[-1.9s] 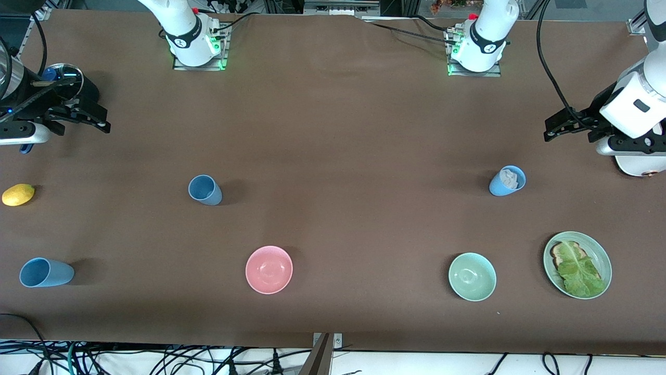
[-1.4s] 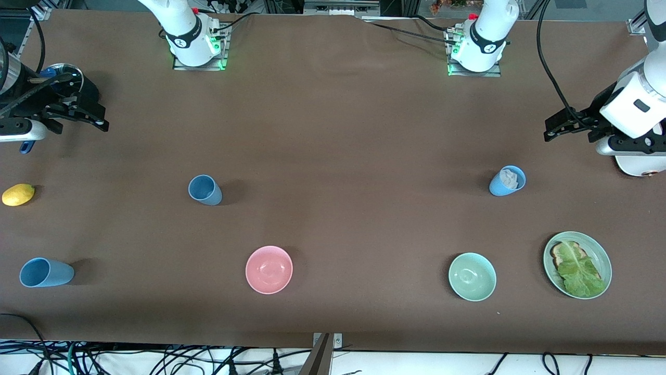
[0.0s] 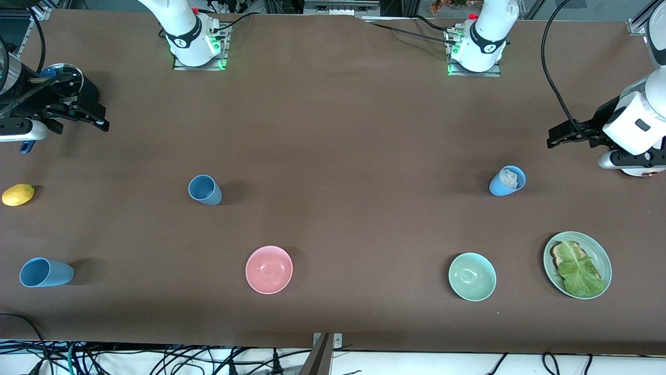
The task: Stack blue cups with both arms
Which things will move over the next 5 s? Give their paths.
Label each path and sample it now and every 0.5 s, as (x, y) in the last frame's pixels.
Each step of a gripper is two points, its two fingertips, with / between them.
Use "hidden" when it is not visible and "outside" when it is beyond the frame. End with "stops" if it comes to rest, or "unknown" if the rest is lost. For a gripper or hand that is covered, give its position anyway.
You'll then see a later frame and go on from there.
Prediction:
blue cup with crumpled paper: (507, 181) (507, 181) (507, 181) (507, 181) (507, 181) (507, 181) (507, 182) (501, 182) (460, 177) (386, 164) (348, 166)
robot's left gripper: (550, 144)/(589, 143) (548, 144)/(588, 143) (547, 144)/(587, 143) (545, 157)/(582, 155) (518, 176)/(548, 176) (510, 177)/(537, 178) (516, 181)/(526, 181) (519, 183)/(521, 183) (472, 178)/(473, 178) (392, 157)/(394, 157) (357, 162)/(359, 161)
robot's right gripper: (64, 130)/(106, 128) (64, 130)/(106, 128) (64, 130)/(106, 128) (64, 130)/(106, 128) (64, 130)/(106, 128) (67, 132)/(109, 129) (78, 138)/(118, 135) (106, 159)/(143, 156) (149, 184)/(180, 181) (160, 186)/(189, 183) (172, 189)/(196, 187)

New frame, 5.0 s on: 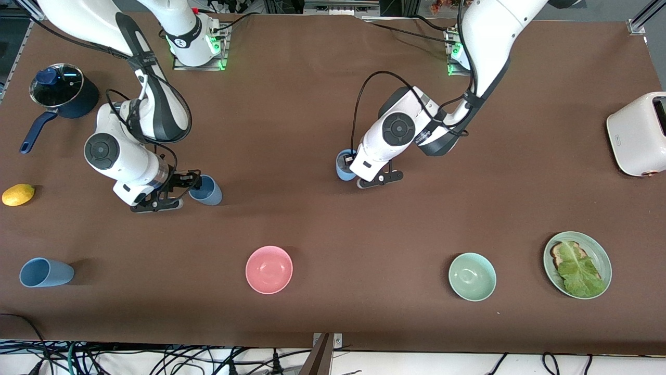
empty blue cup: (205, 190) (205, 190) (202, 190) (219, 186) (282, 164) (315, 158) (339, 156) (353, 156) (350, 159) stops
robot's left gripper: (358, 162)/(360, 161) (357, 165)/(361, 165) (348, 160)/(370, 157) (366, 138)/(397, 134) (442, 152)/(477, 154) (514, 137)/(553, 144) (534, 140)/(574, 148) (539, 144)/(581, 149) (526, 133)/(567, 137) stops
robot's right gripper: (170, 189)/(196, 187) (182, 190)/(191, 190) (185, 191)/(186, 191) (198, 187)/(199, 187) (264, 162)/(265, 162) (319, 143)/(320, 144) (340, 147)/(341, 147) (338, 149)/(340, 149) (336, 151)/(338, 151) (326, 152)/(336, 154) (258, 156)/(293, 160)

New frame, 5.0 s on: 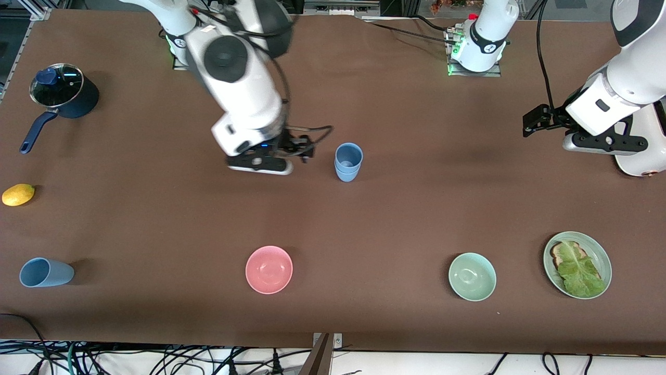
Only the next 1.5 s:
robot's right gripper: (268, 156)/(301, 160) (146, 138)/(185, 134) (95, 126)/(135, 120) (88, 125)/(130, 119)

